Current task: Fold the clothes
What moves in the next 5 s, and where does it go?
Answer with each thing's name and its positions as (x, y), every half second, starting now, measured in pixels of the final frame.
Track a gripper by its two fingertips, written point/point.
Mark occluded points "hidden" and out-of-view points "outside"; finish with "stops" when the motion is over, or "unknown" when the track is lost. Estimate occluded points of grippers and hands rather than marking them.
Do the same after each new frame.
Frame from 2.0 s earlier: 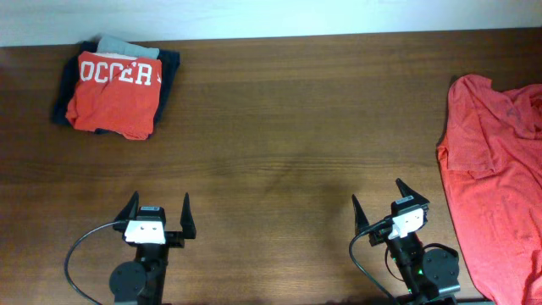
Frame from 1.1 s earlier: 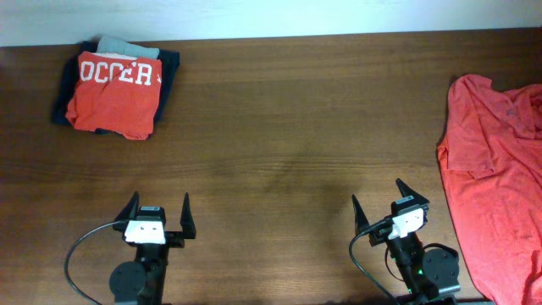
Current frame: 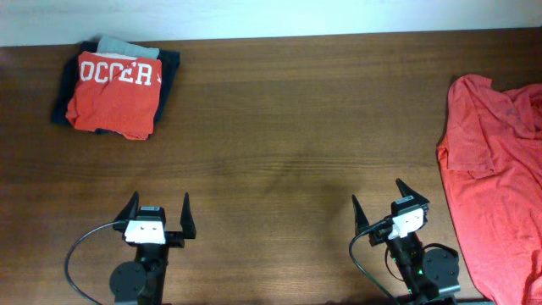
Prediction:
robot's right gripper: (355, 196)/(397, 180) (355, 196)/(397, 180) (355, 196)/(397, 180) (355, 196)/(397, 180) (357, 195)/(400, 180) (383, 179)/(431, 173) (429, 100)/(493, 104) (459, 80)/(506, 93) (452, 115)/(475, 125) (444, 137)/(465, 144) (441, 149)/(459, 155)

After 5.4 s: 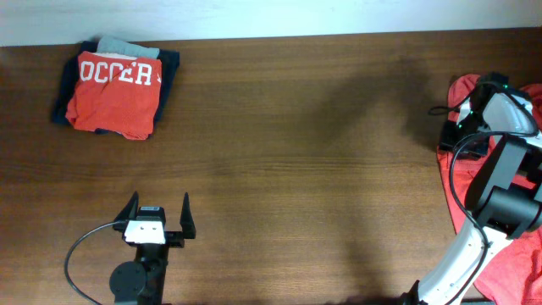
red t-shirt: (503, 180) (503, 180) (503, 180) (503, 180) (503, 181) (498, 179) (475, 167) (419, 162) (386, 165) stops
robot's right gripper: (440, 153)/(457, 157) (439, 155)/(459, 160) (442, 151)/(462, 156) (454, 153)/(464, 156) (453, 147)/(453, 147) (426, 111)/(426, 111) (334, 86)/(334, 86) (228, 130)/(229, 130) (197, 154)/(197, 154) (238, 120)/(238, 120) (252, 116)/(253, 116)

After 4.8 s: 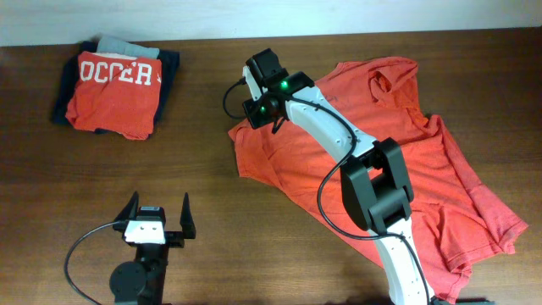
robot's left gripper: (138, 194)/(184, 195) (139, 190)/(185, 192) (168, 191)/(209, 200) (198, 168)/(232, 174) (230, 160)/(230, 160) (239, 167)/(239, 167) (241, 166)/(241, 166) (245, 167)/(245, 167) (243, 173)/(243, 173) (243, 175)/(243, 175) (226, 190)/(226, 190)
robot's right gripper: (254, 115)/(254, 115) (253, 117)/(253, 117) (253, 117)/(253, 117) (253, 117)/(253, 117) (253, 118)/(254, 118) (253, 118)/(254, 118) (254, 118)/(254, 118) (254, 120)/(255, 120) (252, 122)/(259, 119) (247, 127)/(276, 114) (272, 120)/(305, 111)

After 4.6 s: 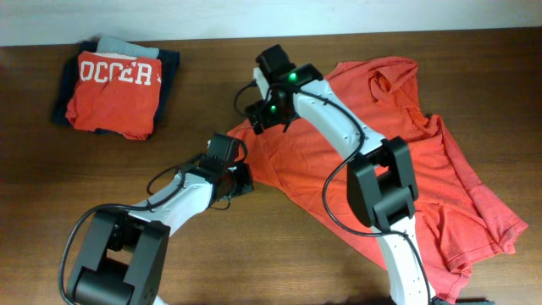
robot's left gripper: (243, 183)/(243, 183) (229, 181)/(229, 181) (245, 165)/(245, 165) (249, 176)/(249, 176) (238, 206)/(238, 206) (216, 215)/(216, 215) (204, 163)/(222, 161) (201, 160)/(207, 159) (208, 164)/(210, 164) (213, 156)/(215, 156) (219, 163)/(220, 162)
robot's right gripper: (254, 126)/(284, 114) (276, 118)/(308, 110) (296, 116)/(329, 111) (298, 118)/(331, 113) (301, 125)/(334, 119) (301, 127)/(334, 120) stops

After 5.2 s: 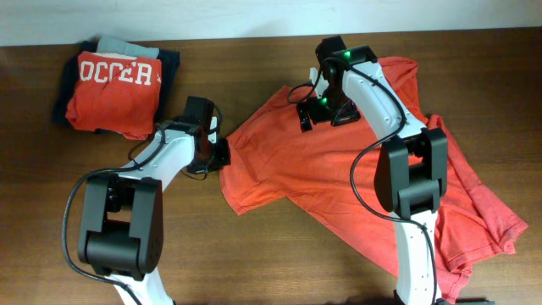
red t-shirt: (379, 168) (379, 168) (379, 168) (378, 168) (374, 168) (363, 169) (361, 169) (361, 169) (360, 170) (356, 171) (352, 173)
robot's left gripper: (220, 164)/(221, 163) (217, 165)/(235, 160) (218, 169)/(236, 166) (211, 182)/(229, 179) (180, 193)/(199, 188) (167, 197)/(185, 192) (203, 146)/(217, 144) (213, 174)/(225, 173) (202, 196)/(213, 195) (200, 206)/(212, 204) (199, 226)/(211, 224)
robot's right gripper: (302, 130)/(335, 123) (302, 130)/(335, 123) (302, 130)/(335, 123) (302, 130)/(335, 123) (302, 130)/(335, 123) (302, 127)/(335, 120) (340, 91)/(379, 91) (399, 94)/(439, 104) stops

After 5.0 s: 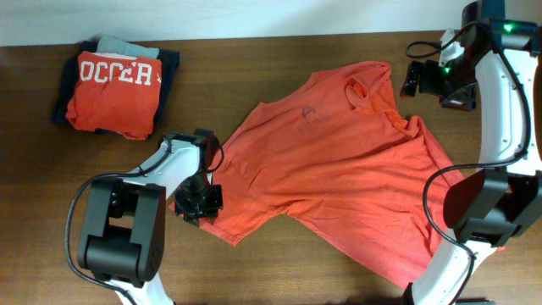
robot's left gripper: (199, 226)/(211, 224) (198, 181)/(219, 178) (214, 91)/(240, 96) (245, 99)/(263, 107) (249, 102)/(266, 111) (250, 108)/(265, 116) (252, 108)/(256, 110) (230, 103)/(231, 103) (228, 96)/(244, 102) (245, 100)/(261, 106) (247, 108)/(258, 112)

